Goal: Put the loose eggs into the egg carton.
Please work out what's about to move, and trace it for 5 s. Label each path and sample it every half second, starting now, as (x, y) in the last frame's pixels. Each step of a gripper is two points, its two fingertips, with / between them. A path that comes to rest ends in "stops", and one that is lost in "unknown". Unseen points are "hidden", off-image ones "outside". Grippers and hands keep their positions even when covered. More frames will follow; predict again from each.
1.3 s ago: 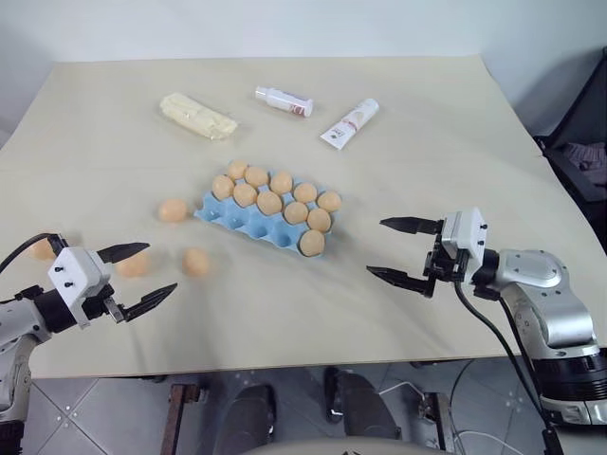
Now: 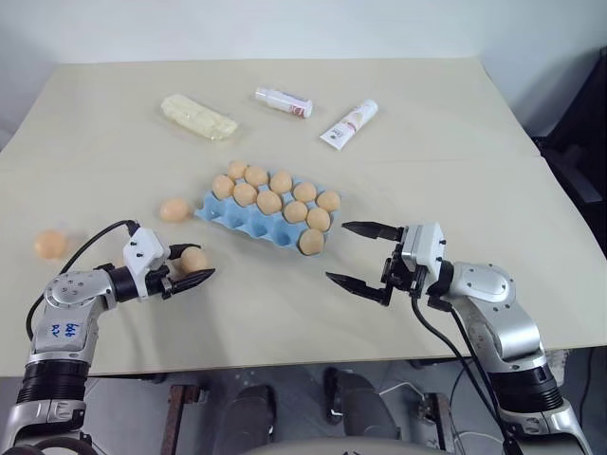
brown egg: (193, 261) (252, 236) (281, 226) (283, 231) (287, 233) (287, 233) (284, 233) (285, 233) (286, 232) (291, 232) (294, 233)
brown egg: (129, 264) (127, 260) (132, 259) (138, 261) (152, 263) (150, 262) (148, 265) (195, 247) (243, 229) (266, 221) (268, 221)
brown egg: (51, 245) (53, 242) (55, 239) (48, 243) (51, 242) (51, 242) (47, 245) (49, 243) (51, 242) (57, 238) (61, 236)
left gripper: (201, 246)/(215, 269) (258, 222)/(272, 248) (256, 210)/(274, 239) (179, 208)/(209, 241) (63, 268)/(114, 286) (97, 274)/(143, 289) (154, 248)/(177, 257) (188, 227)/(212, 245) (222, 205)/(247, 234) (159, 222)/(195, 246) (114, 218)/(157, 232)
right gripper: (341, 225)/(325, 273) (356, 232)/(336, 275) (356, 233)/(335, 277) (337, 234)/(321, 282) (317, 246)/(312, 300) (317, 256)/(314, 307) (316, 249)/(310, 301) (323, 248)/(313, 299) (329, 247)/(316, 297) (328, 246)/(316, 296) (324, 244)/(315, 295)

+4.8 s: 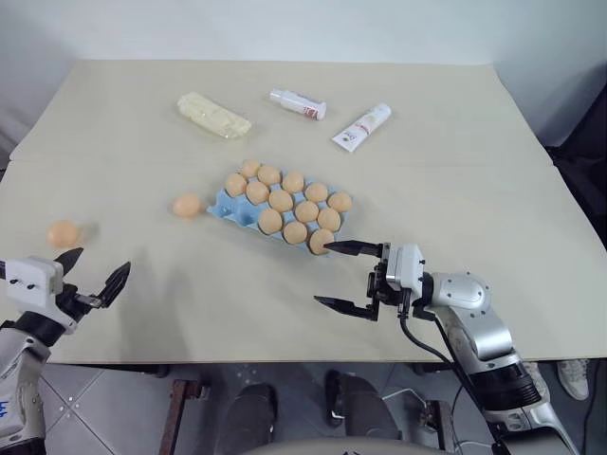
brown egg: (187, 206) (183, 207) (183, 201) (200, 195) (229, 208) (242, 212) (245, 212) (243, 213) (237, 215) stops
brown egg: (63, 234) (58, 238) (55, 239) (56, 237) (56, 238) (55, 239) (58, 237) (58, 237) (52, 239) (82, 217) (193, 200)
left gripper: (82, 247)/(130, 262) (153, 191)/(189, 203) (180, 189)/(206, 199) (193, 183)/(218, 196) (212, 191)/(236, 218) (158, 211)/(191, 234) (54, 259)/(101, 256) (18, 251)/(63, 239) (35, 233)/(67, 226) (68, 209)/(101, 210) (193, 187)/(214, 201)
right gripper: (323, 246)/(314, 297) (326, 242)/(316, 292) (328, 240)/(315, 289) (328, 238)/(314, 286) (328, 237)/(314, 286) (325, 238)/(312, 287) (321, 237)/(310, 288) (320, 236)/(310, 288) (322, 235)/(310, 284) stops

